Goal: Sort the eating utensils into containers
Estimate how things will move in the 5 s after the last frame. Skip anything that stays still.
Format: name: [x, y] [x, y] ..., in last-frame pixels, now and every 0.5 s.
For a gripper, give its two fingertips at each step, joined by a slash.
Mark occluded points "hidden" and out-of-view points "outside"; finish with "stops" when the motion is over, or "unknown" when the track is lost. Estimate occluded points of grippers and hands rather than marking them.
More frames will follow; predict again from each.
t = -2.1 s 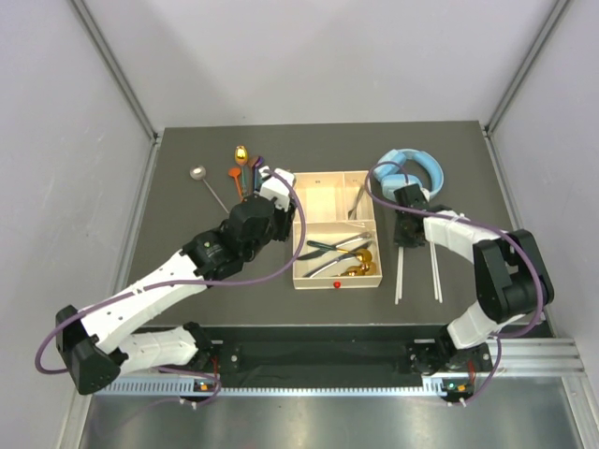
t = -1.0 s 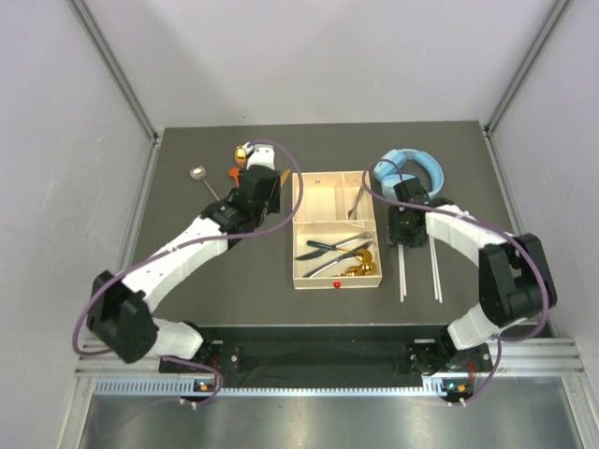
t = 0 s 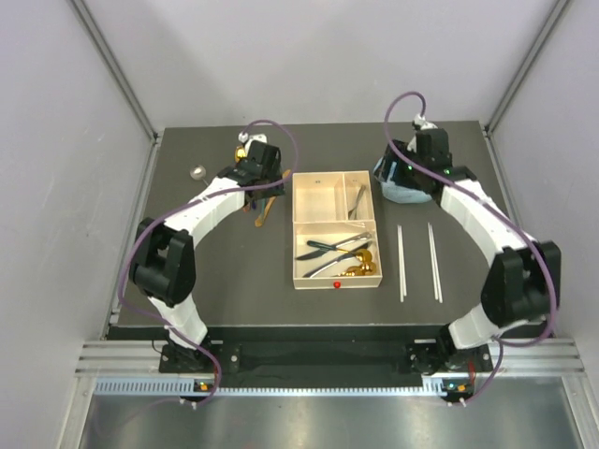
robot's left gripper: [257, 193]/[277, 189] [249, 205]/[270, 200] [241, 206]/[263, 198] [241, 201]/[260, 193] [234, 196]/[253, 188] [237, 184]/[255, 176] [240, 183]/[259, 176] [243, 185]/[261, 178] stops
robot's right gripper: [375, 174]/[398, 179] [358, 168]/[379, 174] [406, 173]/[425, 187] [411, 159]/[427, 176] [424, 155]/[439, 174] [422, 159]/[435, 177] [420, 152]/[433, 170] stops

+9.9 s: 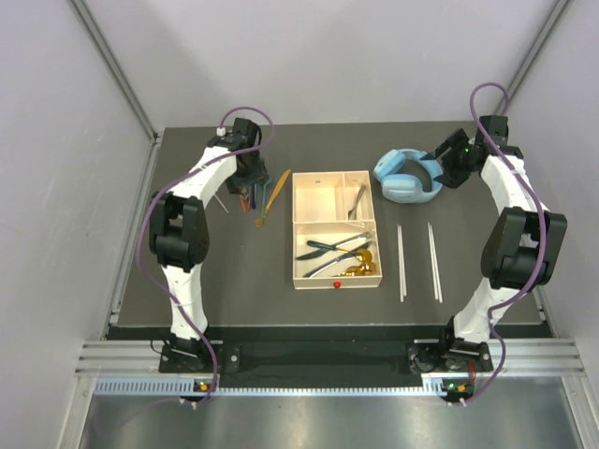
robot's right gripper: [423, 159]/[435, 178] [423, 157]/[434, 175] [422, 156]/[434, 174] [419, 147]/[431, 165] [419, 147]/[431, 165] [420, 148]/[432, 166] stops

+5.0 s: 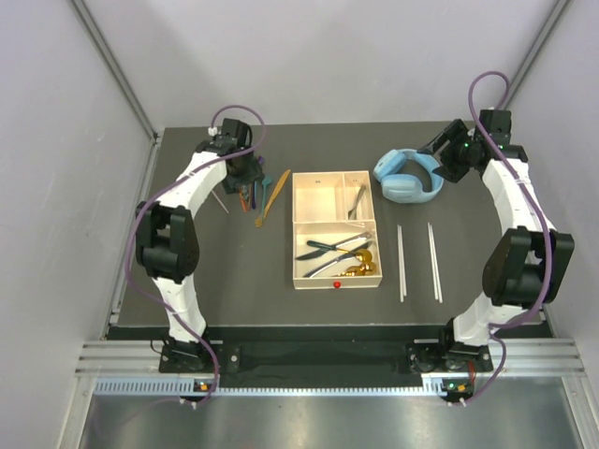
robot's left gripper: [240, 190]/[259, 182] [241, 187]/[263, 178] [248, 183]/[269, 174] [248, 186]/[269, 178] [251, 188]/[269, 180] [248, 188]/[268, 180] [248, 188]/[264, 181] [254, 191]/[263, 187] [242, 185]/[264, 177] [250, 193]/[269, 187] [257, 191]/[275, 186]
robot's right gripper: [419, 152]/[433, 170] [419, 152]/[433, 170] [416, 154]/[431, 172] [416, 152]/[432, 170] [415, 153]/[431, 170] [412, 152]/[427, 169] [415, 162]/[428, 174] [417, 172]/[421, 176] [411, 164]/[425, 179] stops

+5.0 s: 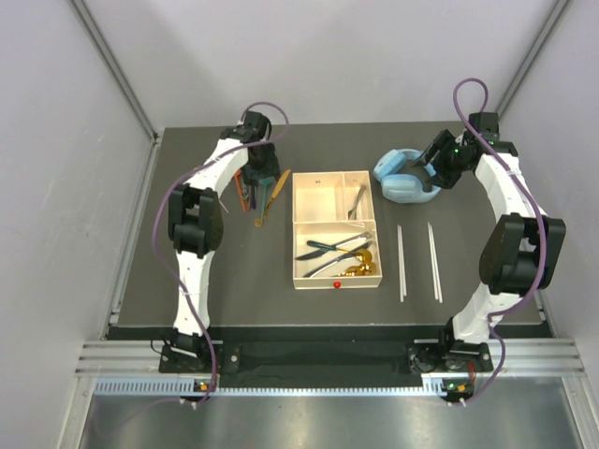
robot's left gripper: [259, 185]/[277, 180] [332, 171]/[348, 169] [353, 189]/[369, 188] [347, 195]/[362, 194] [344, 193]/[359, 193] [331, 189]/[347, 190] [332, 191]/[346, 192] [331, 194]/[344, 195] [326, 195]/[338, 197] [333, 195]/[346, 196] [349, 188]/[364, 189]
robot's right gripper: [411, 166]/[425, 180] [409, 165]/[423, 180] [406, 181]/[420, 195] [405, 187]/[418, 202] [405, 188]/[419, 203] [405, 197]/[418, 212] [406, 200]/[419, 215] [409, 199]/[421, 214] [408, 198]/[420, 213] [408, 201]/[421, 217] [412, 202]/[424, 218]

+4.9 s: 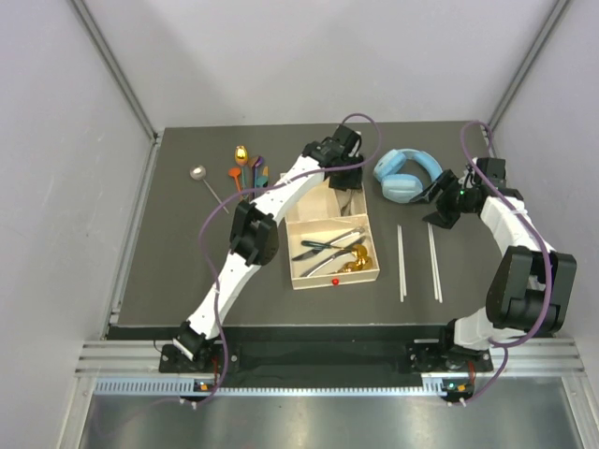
teal spoon: [262, 195] [262, 195] [262, 195] [262, 195] [262, 195] [262, 195] [263, 195] [263, 195] [264, 193] [266, 187] [280, 172]
robot's left gripper: [347, 191]/[361, 192] [347, 186]/[361, 186] [338, 173]/[353, 171] [249, 165]/[266, 160] [256, 201]/[269, 198] [259, 197]/[270, 195] [259, 193]/[268, 192] [262, 192]/[263, 192] [264, 188]/[265, 188] [267, 188]/[268, 187] [274, 163]/[275, 163]
robot's right gripper: [412, 202]/[424, 218] [412, 202]/[424, 218] [412, 197]/[424, 213] [416, 188]/[428, 205] [417, 184]/[429, 201] [418, 183]/[430, 200] [418, 184]/[430, 201] [417, 184]/[430, 201] [415, 185]/[428, 201] [413, 186]/[426, 202] [411, 188]/[424, 204]

